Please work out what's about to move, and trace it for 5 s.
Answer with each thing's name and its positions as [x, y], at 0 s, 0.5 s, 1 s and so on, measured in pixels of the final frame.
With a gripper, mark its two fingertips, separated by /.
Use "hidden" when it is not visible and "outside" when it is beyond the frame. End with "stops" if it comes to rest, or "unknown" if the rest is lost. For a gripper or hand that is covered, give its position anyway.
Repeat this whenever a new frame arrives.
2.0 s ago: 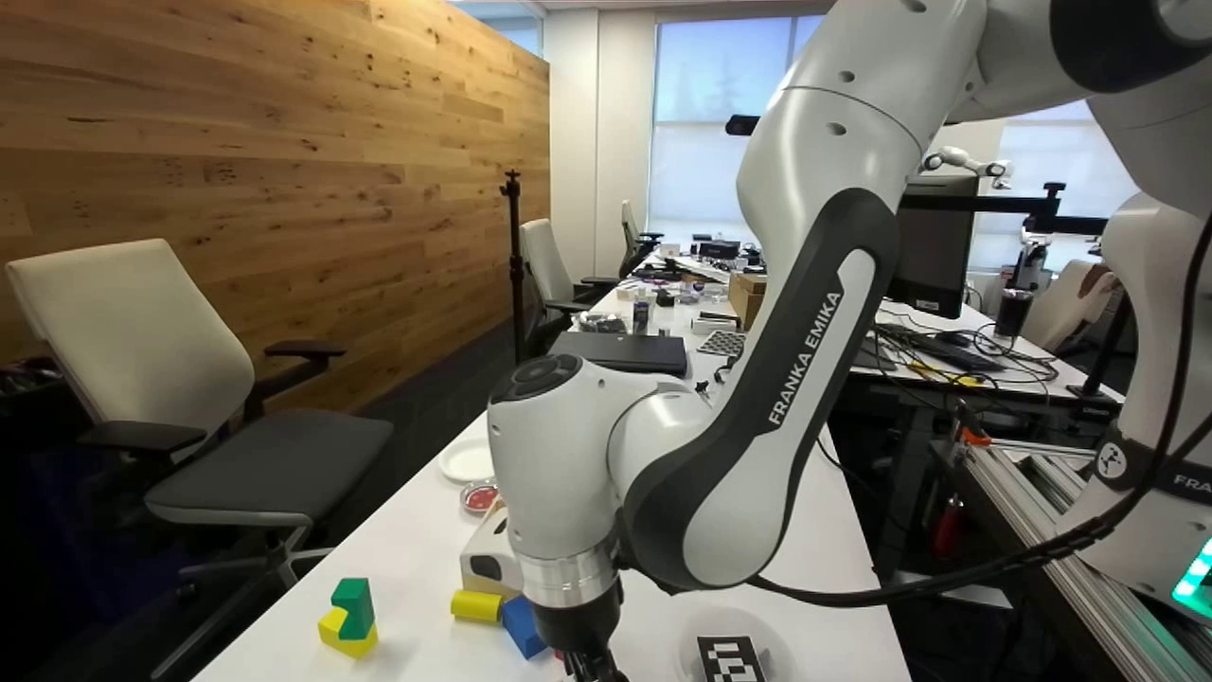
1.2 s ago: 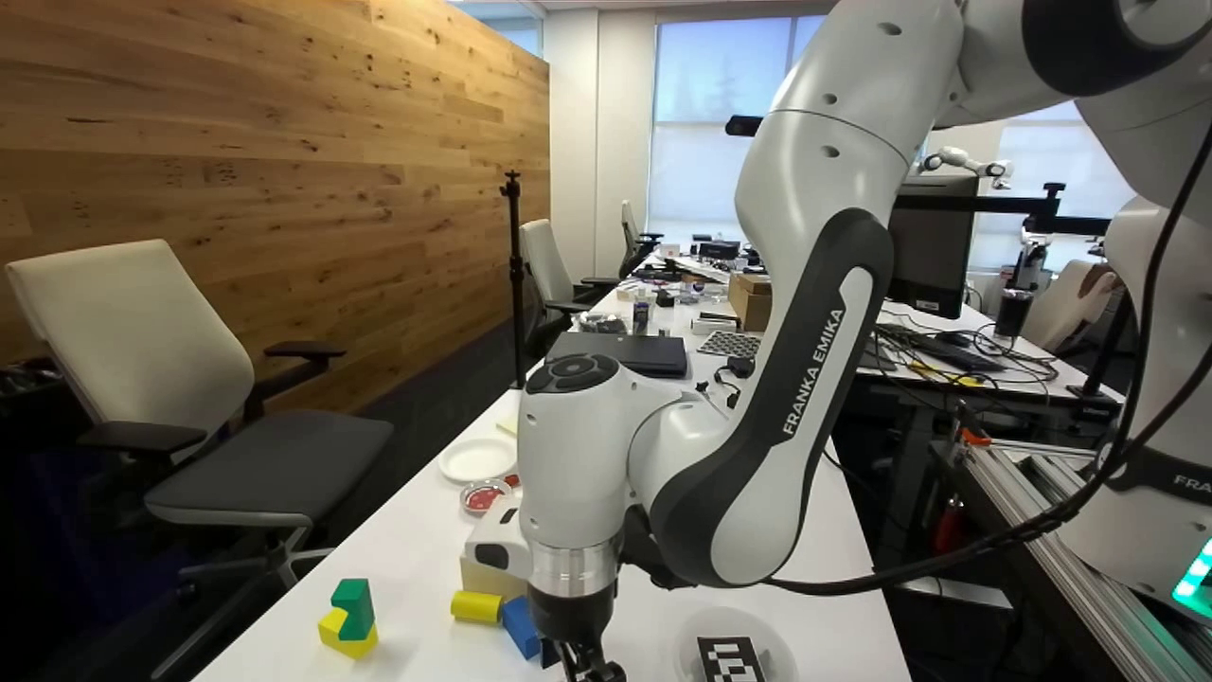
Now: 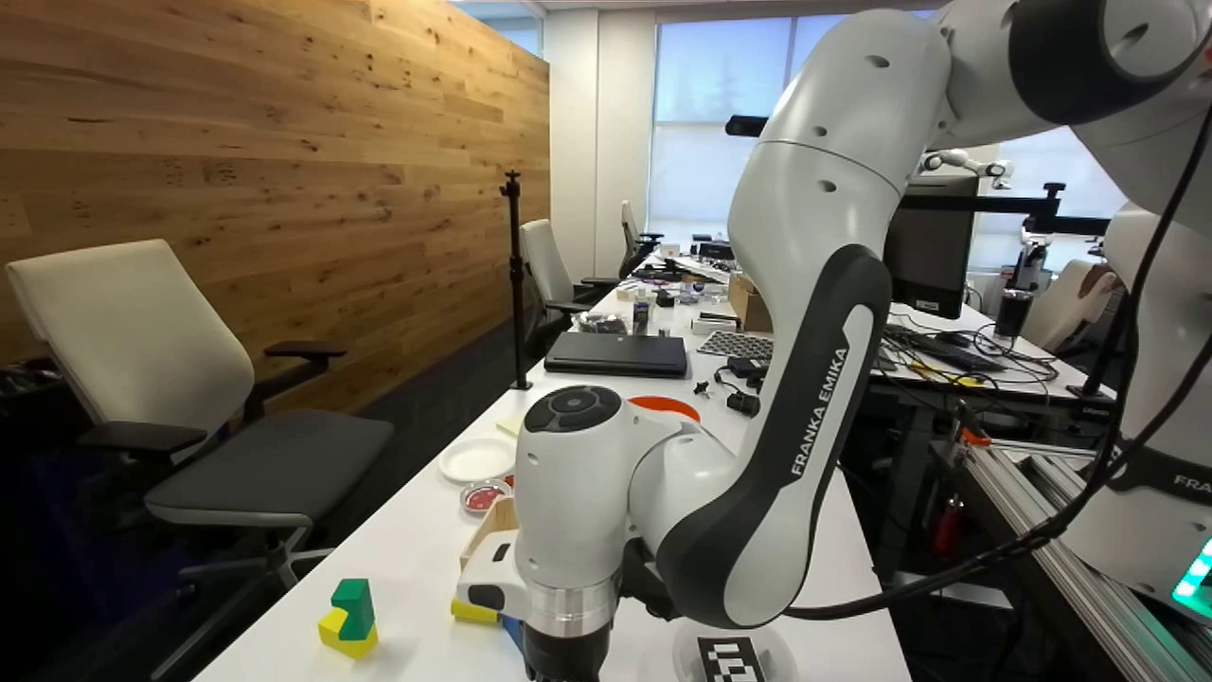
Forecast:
green block: hidden hidden hidden hidden [466, 587] [427, 596] [374, 609] [387, 620] [422, 627] [405, 610] [372, 577]
gripper: outside outside outside outside [469, 586]/[476, 613] [430, 583]/[436, 610] [360, 584]/[364, 613] [392, 609]/[396, 637] [431, 610]/[435, 636] [407, 611]/[407, 637] [374, 566]/[373, 590]

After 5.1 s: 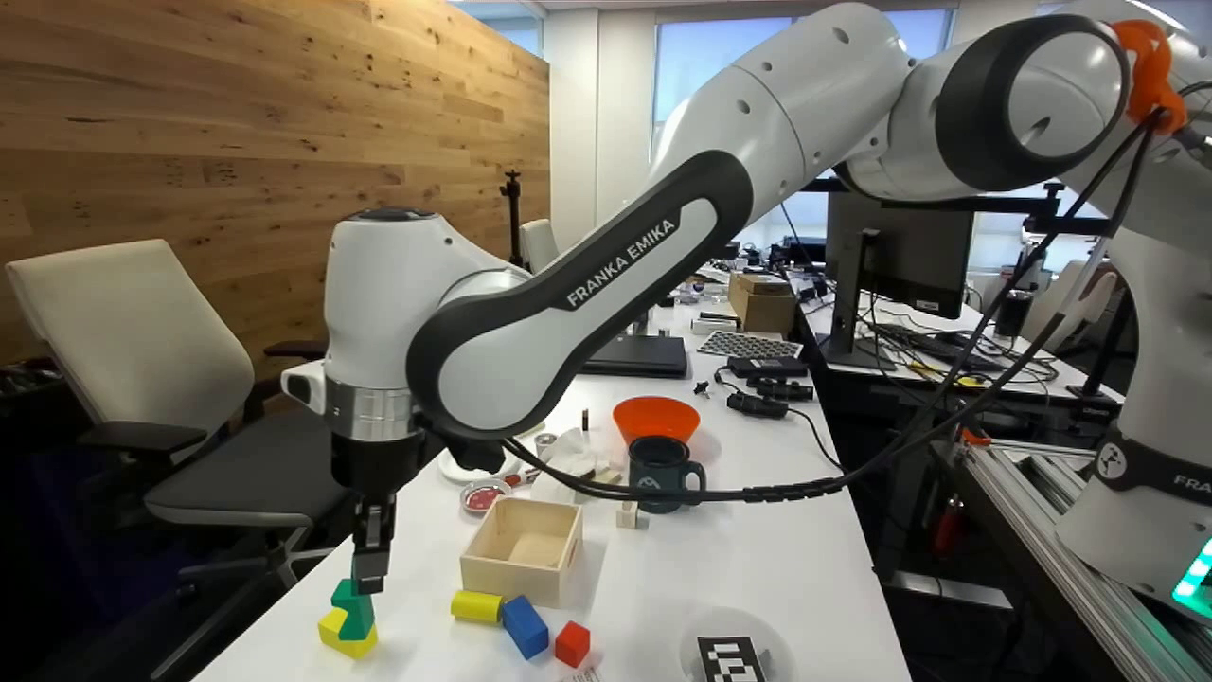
green block: [367, 572] [367, 567] [366, 565] [365, 557] [357, 529] [353, 522] [350, 536] [350, 547] [349, 554] [355, 562] [362, 570]
gripper: [372, 561]/[371, 585] [372, 557]/[370, 581] [372, 553]/[370, 577] [372, 548]/[370, 572] [359, 514]/[354, 536] [365, 504]/[361, 525] [358, 525]/[355, 547] [359, 534]/[356, 556] [356, 541]/[353, 564] [364, 551]/[362, 573] [370, 559]/[369, 581]

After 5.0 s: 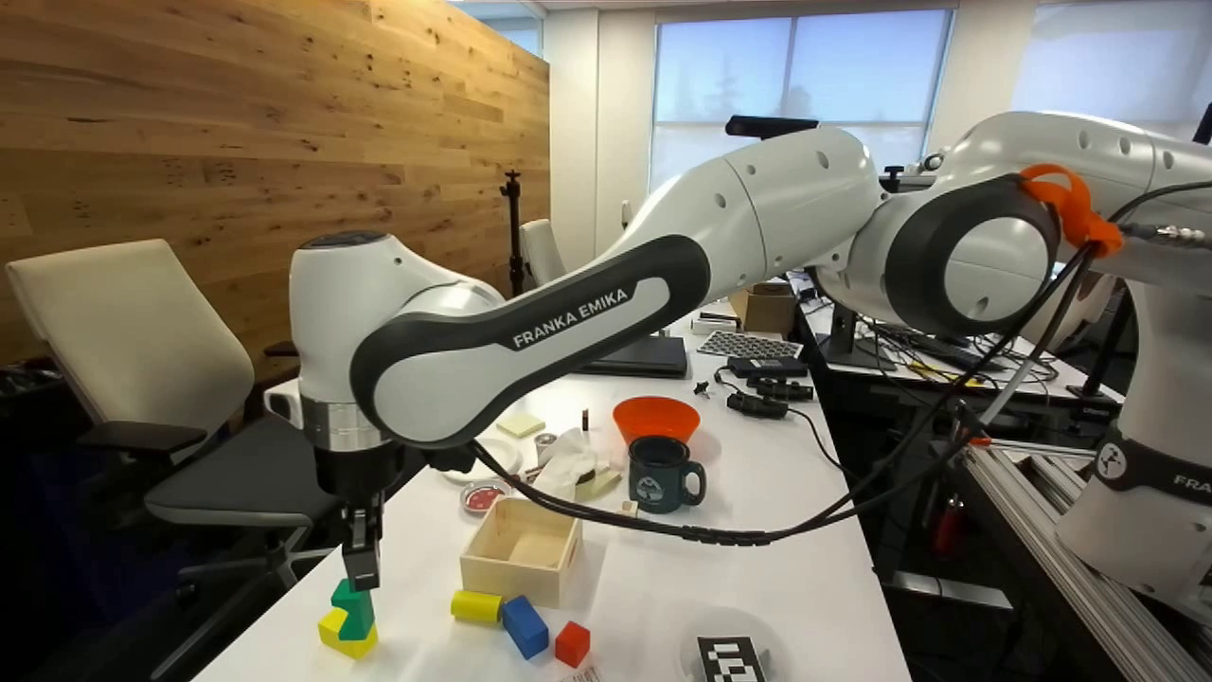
green block: [362, 570] [347, 567] [351, 565] [351, 560] [349, 555] [343, 554] [340, 563] [346, 572] [349, 573] [337, 553] [325, 536]
gripper: [370, 559]/[369, 581] [354, 553]/[352, 576] [359, 554]/[358, 577] [361, 550]/[359, 573] [355, 543]/[354, 566] [350, 540]/[348, 563] [345, 549]/[344, 573] [352, 558]/[351, 582] [357, 562]/[355, 585] [346, 543]/[343, 566] [329, 523]/[325, 546]

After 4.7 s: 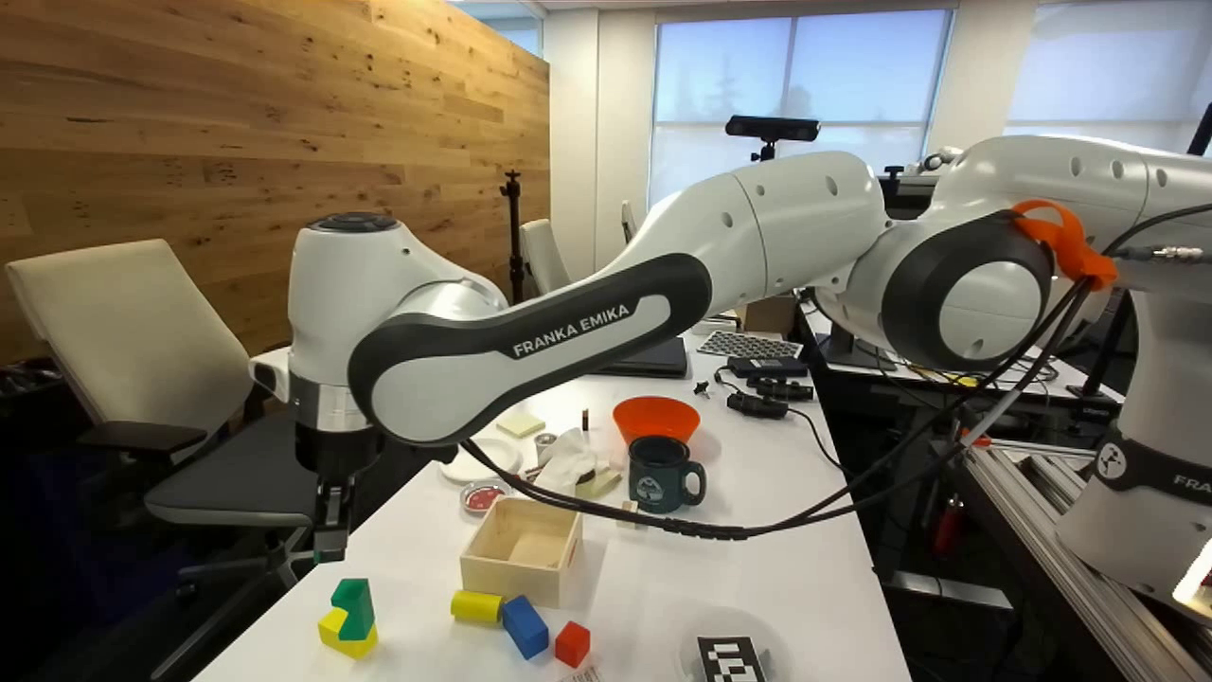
green block: [330, 542] [322, 533] [324, 530] [315, 509] [320, 513] [326, 531] [352, 544] [353, 553] [354, 561] [356, 568] [356, 574]
gripper: [336, 531]/[334, 554] [328, 522]/[324, 545] [330, 518]/[327, 541] [320, 498]/[315, 521] [325, 501]/[321, 524] [332, 520]/[329, 543] [359, 531]/[359, 553] [348, 535]/[348, 557] [360, 549]/[360, 571] [362, 556]/[363, 579] [360, 563]/[361, 585]

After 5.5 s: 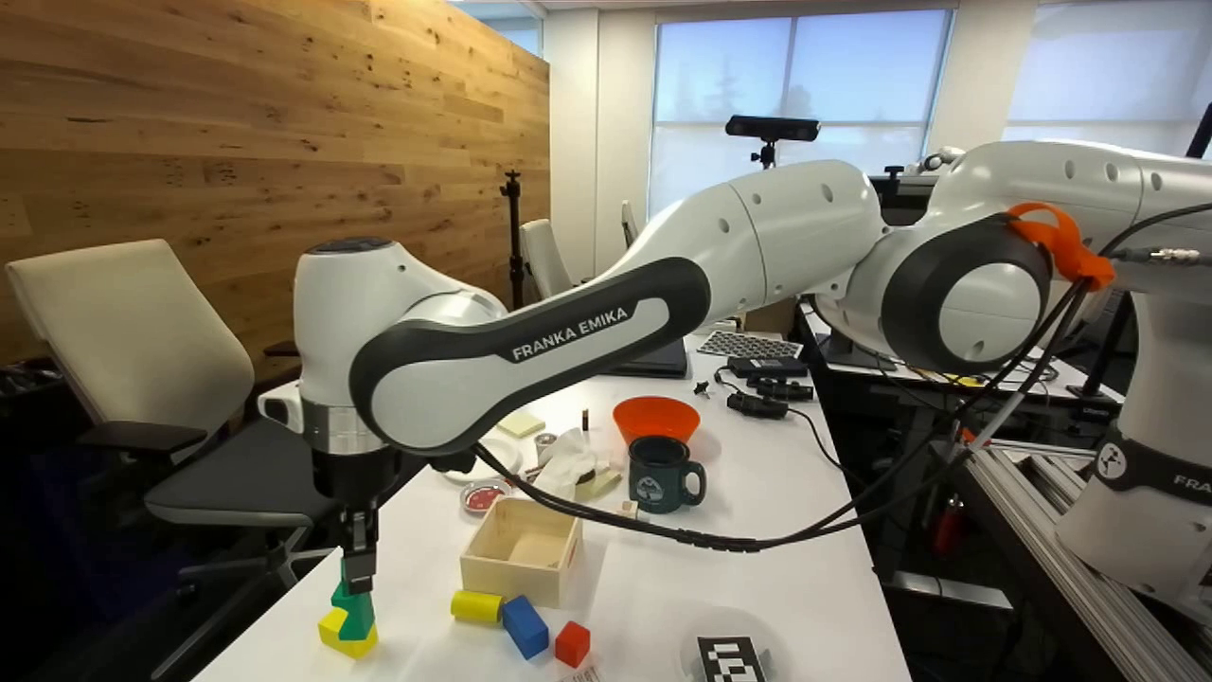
green block: [356, 574] [356, 567] [358, 569] [359, 573] [389, 615] [394, 606] stops
gripper: [362, 563]/[362, 585] [362, 556]/[362, 578] [363, 559]/[363, 581] [364, 564]/[365, 585] [364, 557]/[365, 592] [364, 538]/[365, 598] [410, 581]/[416, 642] stops

